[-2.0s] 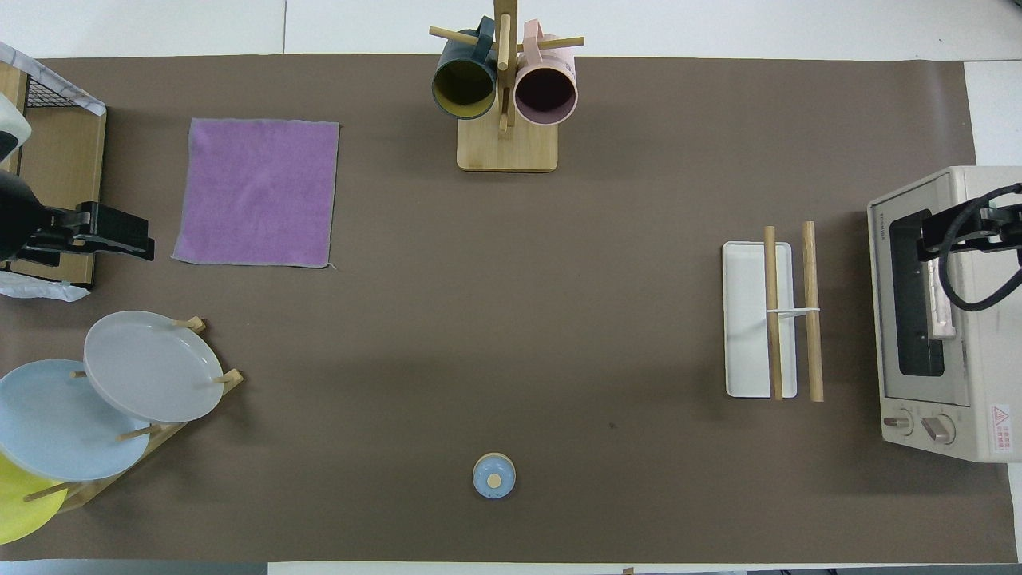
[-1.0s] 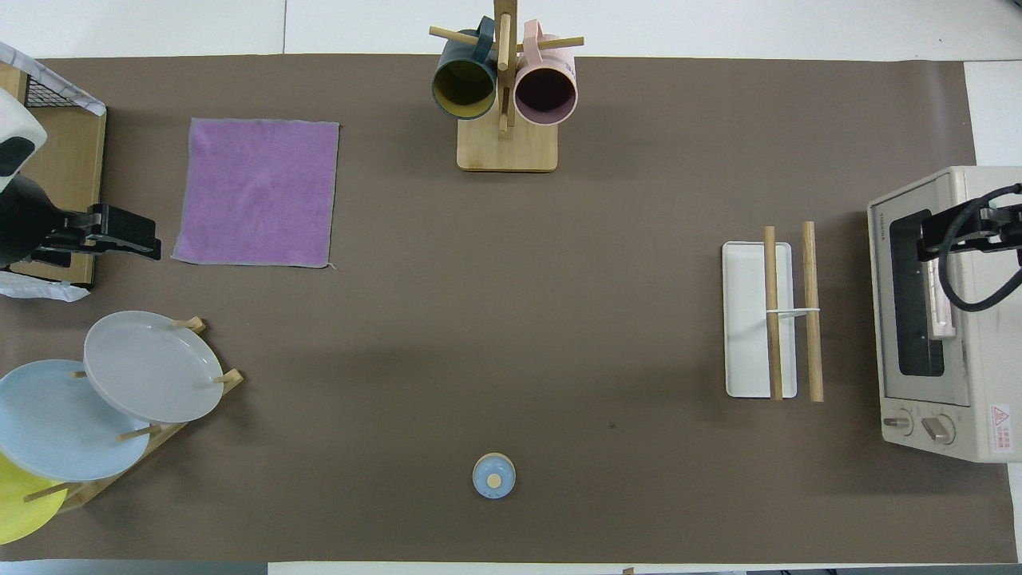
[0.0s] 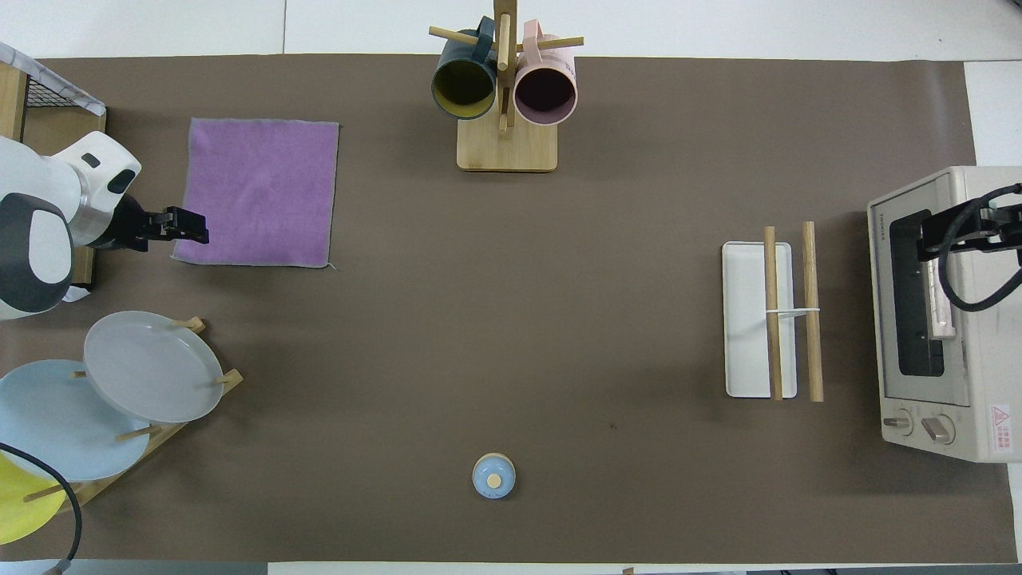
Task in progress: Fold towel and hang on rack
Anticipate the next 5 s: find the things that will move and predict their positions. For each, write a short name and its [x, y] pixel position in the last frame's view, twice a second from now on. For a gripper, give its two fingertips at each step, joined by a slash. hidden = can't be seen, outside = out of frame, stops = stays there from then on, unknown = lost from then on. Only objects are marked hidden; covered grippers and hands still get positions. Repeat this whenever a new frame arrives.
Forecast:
purple and grey towel: [259, 193] [259, 193] [259, 193] [259, 193] [259, 193] [259, 193] [260, 192] [267, 192] [284, 196] [312, 209] [324, 215]
robot's left gripper: [200, 234]/[143, 242] [207, 238]/[156, 246] [212, 247]/[167, 254] [205, 249]/[166, 256] [201, 248]/[178, 252] [198, 248]/[179, 250] [186, 240]/[185, 241] [194, 226]/[193, 226] [259, 231]/[258, 231] [338, 260]/[337, 260] [340, 259]/[339, 259]

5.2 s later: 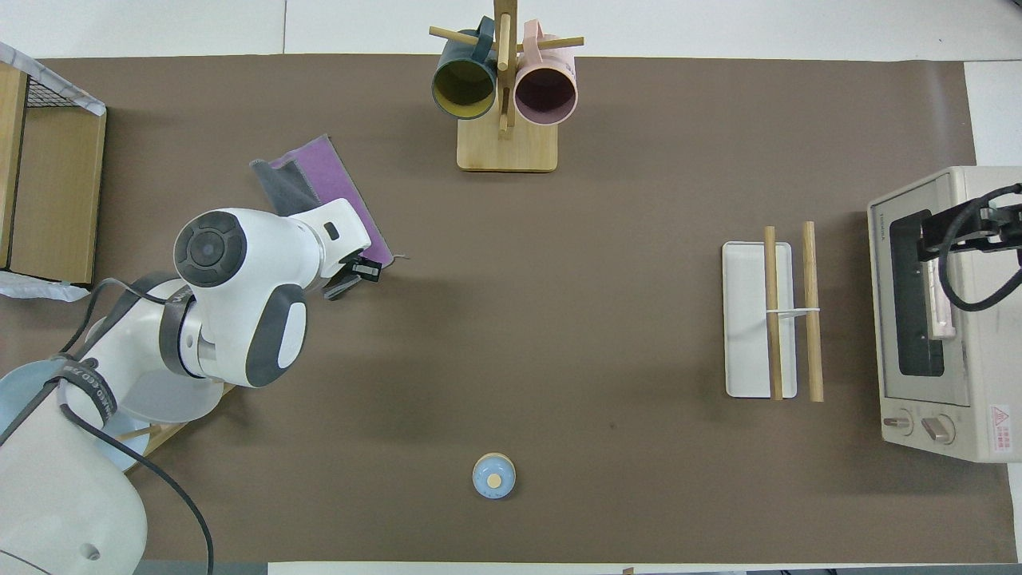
purple and grey towel: [326, 216] [329, 216] [329, 216] [329, 216] [329, 216] [329, 216] [331, 216] [347, 231] [382, 240] [422, 243] [538, 278]
robot's left gripper: [359, 260]/[358, 259] [367, 254]/[336, 248] [309, 246]/[255, 248] [317, 257]/[272, 272] [332, 250]/[291, 267] [332, 256]/[316, 262] [327, 259]/[326, 260] [334, 237]/[333, 237] [352, 213]/[352, 214] [411, 203]/[411, 205] [549, 241]/[549, 243]
robot's right gripper: outside/[930, 248] outside/[930, 248] outside/[930, 248] outside/[930, 248] outside/[930, 248] outside/[930, 248] outside/[930, 248] outside/[930, 248] outside/[930, 248] [1006, 252]/[914, 251] [874, 276]/[804, 251]

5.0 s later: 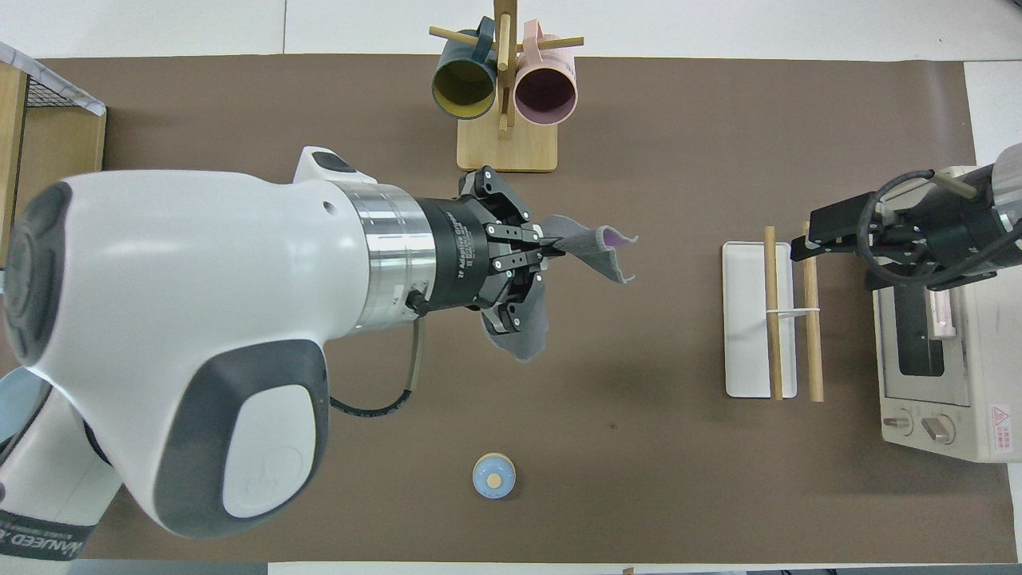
purple and grey towel: [543, 280] [588, 296] [628, 303] [637, 302] [639, 302] [640, 300] [643, 304] [655, 319] [676, 328] [724, 337] [756, 336]
robot's left gripper: [553, 243]/[553, 244] [619, 278]/[619, 279] [634, 287]/[634, 289] [642, 297]/[643, 299] [642, 296]/[643, 298] [642, 295]/[643, 297] [628, 284]/[644, 321] [533, 244]/[557, 329] [384, 201]/[379, 280] [292, 212]/[249, 269] [216, 227]/[134, 246]
robot's right gripper: [870, 277]/[800, 251] [793, 301]/[747, 226] [726, 304]/[693, 217] [702, 308]/[676, 219] [677, 288]/[666, 251] [660, 277]/[660, 274] [661, 277]/[660, 275] [675, 306]/[673, 305] [694, 323]/[693, 322] [750, 326]/[748, 325] [803, 317]/[801, 316]

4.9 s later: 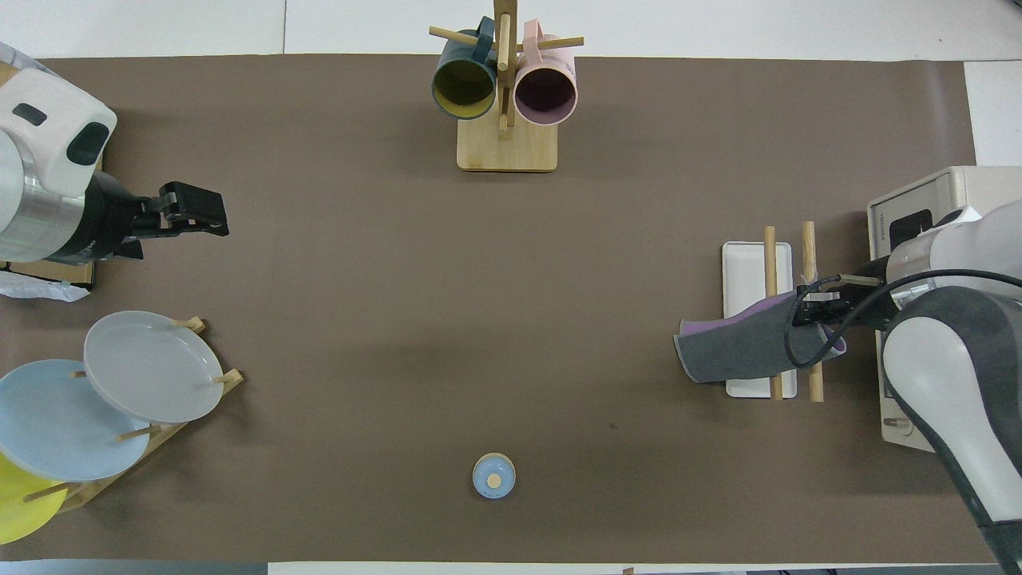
purple and grey towel: [754, 337] [776, 327] [798, 320] [804, 318] [787, 320] [778, 321] stops
robot's left gripper: [218, 224]/[139, 248] [209, 262]/[126, 265] [206, 264]/[123, 268] [202, 264]/[119, 268] [202, 264]/[119, 268] [193, 263]/[109, 267] [188, 262]/[104, 267] [188, 262]/[104, 267] [178, 260]/[95, 264] [169, 259]/[86, 261] [168, 258]/[85, 261]
robot's right gripper: [799, 318]/[797, 318] [832, 308]/[830, 308] [857, 301]/[855, 301] [872, 302]/[870, 302] [880, 300]/[860, 304] [916, 283]/[850, 298] [974, 286]/[898, 298] outside/[937, 282] [1015, 267]/[929, 278] [1020, 266]/[934, 275] outside/[935, 267]

